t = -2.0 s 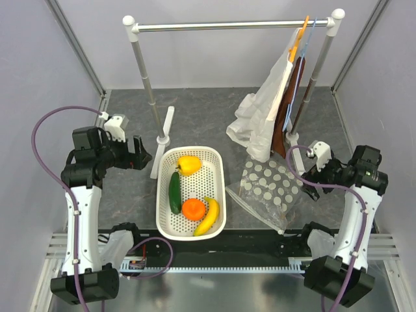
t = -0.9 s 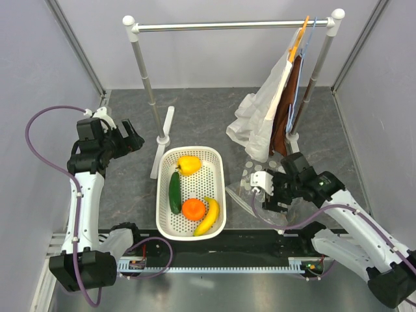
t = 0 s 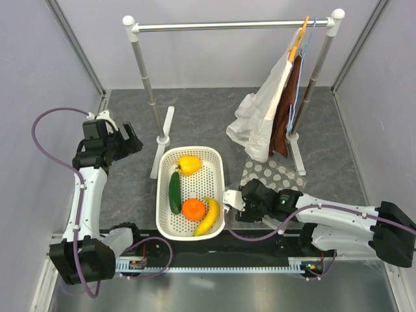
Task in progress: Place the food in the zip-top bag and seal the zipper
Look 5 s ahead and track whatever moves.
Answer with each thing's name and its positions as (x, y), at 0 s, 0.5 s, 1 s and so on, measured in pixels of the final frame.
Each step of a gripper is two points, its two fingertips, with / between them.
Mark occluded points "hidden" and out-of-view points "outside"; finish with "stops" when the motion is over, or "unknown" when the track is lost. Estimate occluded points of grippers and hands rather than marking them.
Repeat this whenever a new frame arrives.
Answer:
clear dotted zip-top bag: (266, 192) (266, 182) (262, 174) (239, 164) (229, 163) (227, 162) (226, 162) (227, 160) (238, 165) (239, 163) (241, 162)
robot's left gripper: (121, 152)/(141, 144) (123, 151)/(143, 143) (139, 135)/(156, 133) (182, 155)/(193, 157) (198, 165)/(211, 167) (208, 162)/(208, 162) (212, 160)/(212, 160) (200, 162)/(200, 162) (201, 167)/(204, 168) (181, 169)/(194, 183) (177, 167)/(187, 185)
robot's right gripper: (248, 215)/(250, 197) (251, 201)/(251, 201) (249, 165)/(249, 165) (230, 153)/(230, 153) (216, 153)/(216, 153) (217, 156)/(225, 153) (214, 162)/(223, 159) (236, 156)/(236, 156) (247, 159)/(247, 159) (248, 163)/(248, 163) (248, 163)/(248, 163)

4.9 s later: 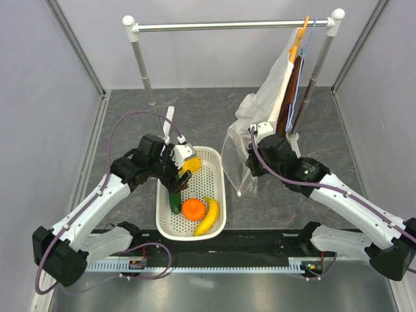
yellow bell pepper: (188, 165) (188, 165) (188, 165) (189, 166) (191, 167) (209, 155) (228, 163) (234, 170) (245, 180) stops
robot's left gripper: (176, 168)/(187, 186) (190, 152)/(194, 173) (192, 154)/(194, 174) (191, 162)/(192, 179) (190, 164)/(192, 180) (204, 140)/(210, 158) (225, 155)/(234, 160) (215, 152)/(232, 155) (197, 154)/(207, 170) (191, 198)/(188, 221) (196, 207)/(188, 228)
robot's right gripper: (248, 162)/(248, 162) (248, 163)/(248, 163) (248, 162)/(248, 162) (248, 162)/(248, 162) (247, 163)/(247, 163) (244, 164)/(244, 164) (241, 163)/(241, 163) (238, 162)/(238, 162) (238, 164)/(238, 164) stops

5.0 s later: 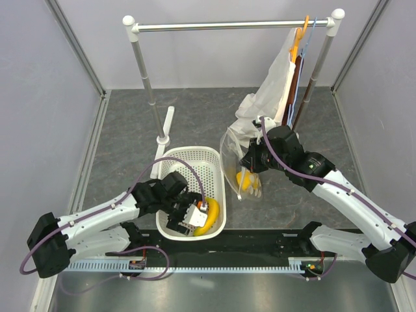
orange fruit: (194, 209) (199, 205) (209, 190) (231, 166) (227, 154) (238, 164) stops
yellow banana: (209, 217) (209, 217) (209, 217) (209, 217) (209, 217) (209, 217) (209, 217) (210, 217) (210, 218) (212, 210) (213, 183)
robot's left gripper: (196, 206)/(188, 228) (200, 201)/(192, 221) (207, 187)/(206, 203) (230, 167)/(238, 175) (225, 155)/(237, 154) (217, 149)/(234, 151) (195, 190)/(205, 194) (203, 212)/(213, 217) (208, 215)/(214, 217) (212, 208)/(216, 209) (211, 183)/(214, 186)

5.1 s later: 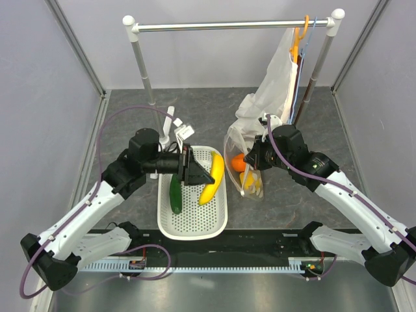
clear dotted zip-top bag: (244, 165) (244, 165) (244, 165) (242, 167) (240, 169) (240, 169) (240, 169) (240, 169) (240, 169) (240, 169) (239, 172)
yellow bell pepper: (250, 181) (250, 181) (249, 182) (248, 184) (247, 189) (247, 189) (247, 189) (247, 189) (247, 189) (247, 189) (246, 193)
orange fruit: (240, 162) (240, 163) (239, 163) (237, 165) (237, 168) stops
yellow banana: (214, 178) (229, 149) (237, 139) (239, 150) (242, 181) (242, 181) (242, 181) (242, 181) (242, 181) (242, 181) (240, 185)
green cucumber: (176, 193) (176, 193) (176, 193) (176, 193) (176, 193) (176, 193) (176, 193) (177, 193) (182, 190) (185, 178) (203, 155)
robot's left gripper: (212, 177)/(214, 180) (235, 153)/(237, 154) (235, 142)/(238, 147) (234, 147)/(238, 163) (213, 135)/(224, 161) (176, 177)/(194, 182) (171, 190)/(190, 190) (170, 190)/(186, 190) (178, 188)/(189, 187) (182, 179)/(193, 179) (208, 128)/(214, 139)
robot's right gripper: (246, 158)/(246, 158) (245, 159)/(245, 159) (244, 160)/(244, 160) (242, 160)/(242, 160) (242, 160)/(242, 160) (242, 160)/(242, 160) (243, 159)/(243, 159) (243, 159)/(243, 159) (243, 159)/(243, 159) (242, 159)/(242, 159) (235, 167)/(235, 167)

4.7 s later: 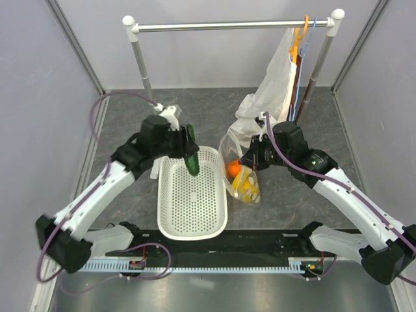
clear dotted zip-top bag: (240, 169) (238, 175) (238, 180) (239, 181) (239, 181) (240, 181) (244, 179) (250, 177) (254, 177) (253, 172) (253, 170)
yellow bell pepper: (246, 190) (246, 195) (248, 200) (250, 201) (251, 201) (251, 203) (253, 202) (259, 197) (264, 196) (264, 189) (265, 185)
orange fruit: (237, 168) (237, 172) (237, 176) (237, 176) (237, 176) (238, 179) (240, 181) (244, 180) (248, 179) (248, 174) (247, 170)
yellow banana: (241, 181) (239, 188) (239, 193) (241, 194) (243, 193) (244, 194) (247, 192) (254, 186) (257, 187) (257, 182) (257, 179)
green cucumber: (190, 150) (212, 159) (227, 176) (230, 189) (232, 190) (235, 189) (240, 181) (244, 173) (243, 181) (240, 180) (239, 178)
robot's left gripper: (189, 148)/(199, 148) (224, 142)/(226, 157) (235, 155)/(229, 180) (228, 168)/(221, 188) (229, 189)/(222, 200) (229, 198)/(229, 198) (243, 182)/(243, 182) (256, 169)/(256, 169) (265, 177)/(265, 177) (260, 165)/(260, 165) (262, 165)/(262, 165)
robot's right gripper: (240, 161)/(240, 161) (234, 169)/(234, 169) (235, 173)/(235, 173) (238, 175)/(238, 175) (238, 173)/(238, 173) (237, 173)/(237, 173) (240, 173)/(251, 154) (264, 173)/(275, 157) (273, 185)/(282, 171) (269, 179)/(275, 169) (266, 171)/(272, 162)

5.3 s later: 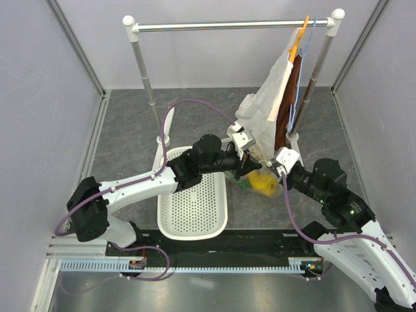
clear dotted zip-top bag: (253, 170) (254, 171) (252, 173) (251, 174) (251, 174) (252, 176) (252, 176) (250, 178) (252, 180) (254, 183) (256, 185)
yellow bell pepper: (266, 185) (266, 187) (265, 188) (264, 188) (264, 187) (267, 187) (268, 190) (266, 198) (270, 198) stops
orange fruit: (246, 170) (242, 169) (242, 170) (244, 172) (244, 172) (244, 172) (244, 173) (241, 179) (244, 180) (243, 182) (240, 187)
yellow banana: (258, 179) (256, 179) (256, 181) (257, 183) (257, 182) (258, 182) (259, 184) (258, 189) (260, 191) stops
robot's left gripper: (262, 166)/(262, 166) (251, 163)/(250, 181) (269, 169)/(263, 183) (272, 169)/(268, 179) (270, 174)/(269, 175) (256, 166)/(256, 167) (231, 152)/(231, 153) (215, 143)/(215, 144) (227, 140)/(224, 156) (248, 157)/(242, 172) (241, 170)/(241, 170)
robot's right gripper: (267, 165)/(267, 165) (266, 170)/(266, 170) (266, 173)/(266, 173) (266, 174)/(266, 174) (268, 175)/(268, 175) (271, 177)/(271, 177) (274, 178)/(274, 178) (276, 178)/(276, 178) (275, 179)/(275, 179) (273, 178)/(273, 178) (275, 177)/(276, 175)

